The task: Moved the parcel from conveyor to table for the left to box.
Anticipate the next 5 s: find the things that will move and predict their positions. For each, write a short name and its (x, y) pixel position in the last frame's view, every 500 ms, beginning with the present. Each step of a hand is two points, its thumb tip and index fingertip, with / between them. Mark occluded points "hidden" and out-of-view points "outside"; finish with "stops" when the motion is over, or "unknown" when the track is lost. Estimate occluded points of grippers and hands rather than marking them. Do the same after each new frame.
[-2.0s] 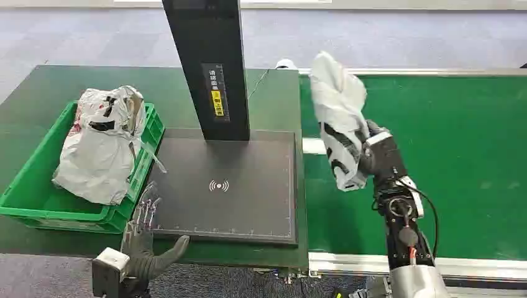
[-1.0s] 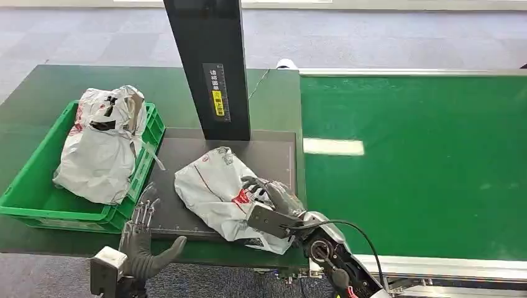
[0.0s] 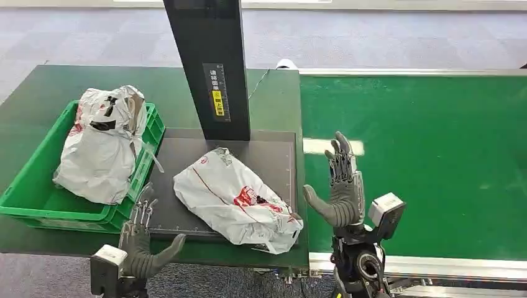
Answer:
white plastic parcel with red print: (236, 202) (236, 202) (236, 203) (236, 203) (236, 203) (236, 203) (235, 200) (231, 189) (213, 186) (183, 184) (193, 196)
white plastic parcel with red print: hidden hidden hidden hidden hidden hidden (524, 154) (522, 161) (521, 168) (519, 173) (517, 181)
left robot hand: (182, 235)/(152, 184) (204, 223)/(177, 174) (214, 218)/(189, 172) (228, 212)/(208, 164) (254, 215)/(248, 161) (272, 223)/(294, 185) (278, 224)/(294, 199) (273, 219)/(275, 201) (247, 208)/(241, 185) (154, 170)/(154, 151) (40, 183)/(41, 150)
right robot hand: (306, 187)/(338, 133) (308, 178)/(341, 128) (306, 174)/(339, 125) (300, 170)/(330, 123) (301, 182)/(328, 137) (305, 183)/(334, 140) (309, 182)/(340, 139) (310, 177)/(341, 132) (312, 181)/(340, 137) (314, 195)/(343, 152) (312, 194)/(342, 151)

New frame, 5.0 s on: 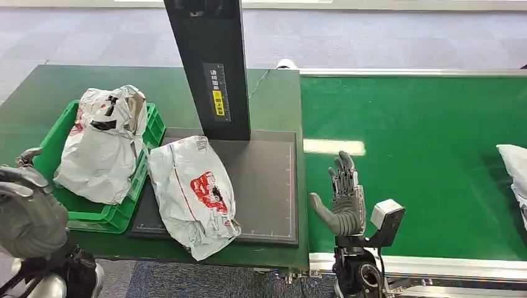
white plastic parcel with red print: (193, 196) (193, 196) (193, 196) (193, 196) (198, 196) (200, 203) (144, 169) (105, 153) (66, 137) (61, 139) (65, 145)
white plastic parcel with red print: (517, 181) (515, 188) (512, 192) (510, 196) (507, 199) (505, 200) (501, 200) (498, 200) (496, 199) (491, 199) (486, 199)
left robot hand: (40, 183)/(41, 150) (166, 175)/(151, 137) (184, 192)/(170, 151) (203, 209)/(189, 164) (211, 208)/(200, 184) (212, 207)/(203, 191) (139, 181)/(139, 160) (92, 155)/(88, 130) (44, 129)/(37, 101) outside outside
right robot hand: (312, 194)/(342, 151) (308, 192)/(337, 148) (308, 190)/(336, 147) (308, 188)/(335, 145) (308, 186)/(335, 145) (308, 189)/(335, 147) (308, 192)/(335, 150) (305, 193)/(332, 151) (302, 194)/(329, 152) stops

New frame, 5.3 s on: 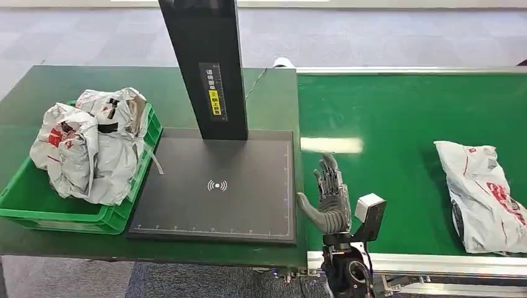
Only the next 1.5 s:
white plastic parcel with red print: (483, 198) (479, 199) (475, 200) (471, 200)
left robot hand: outside outside (61, 181)/(73, 169) (143, 184)/(156, 170)

